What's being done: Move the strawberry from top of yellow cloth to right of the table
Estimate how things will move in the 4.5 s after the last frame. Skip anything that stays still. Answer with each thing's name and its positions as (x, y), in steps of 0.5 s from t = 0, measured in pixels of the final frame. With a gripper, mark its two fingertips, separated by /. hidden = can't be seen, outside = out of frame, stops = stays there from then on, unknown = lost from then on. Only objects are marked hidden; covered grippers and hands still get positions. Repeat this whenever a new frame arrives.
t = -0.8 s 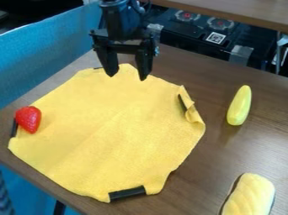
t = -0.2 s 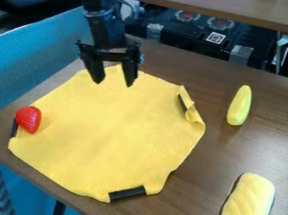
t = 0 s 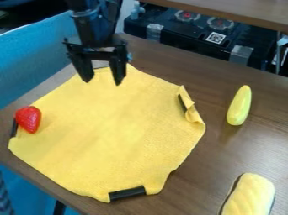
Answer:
red strawberry: (28, 119) (28, 119) (28, 119) (29, 120) (27, 121) (43, 114) (91, 112) (168, 132) (245, 152) (277, 159)
black robot gripper: (87, 82)/(118, 85) (42, 83)/(73, 91) (15, 93)/(46, 104) (13, 111)/(43, 118) (13, 117)/(39, 123) (30, 111)/(54, 116) (79, 108)/(102, 116) (155, 126)/(179, 137) (229, 146)/(257, 157) (253, 158)/(286, 173)

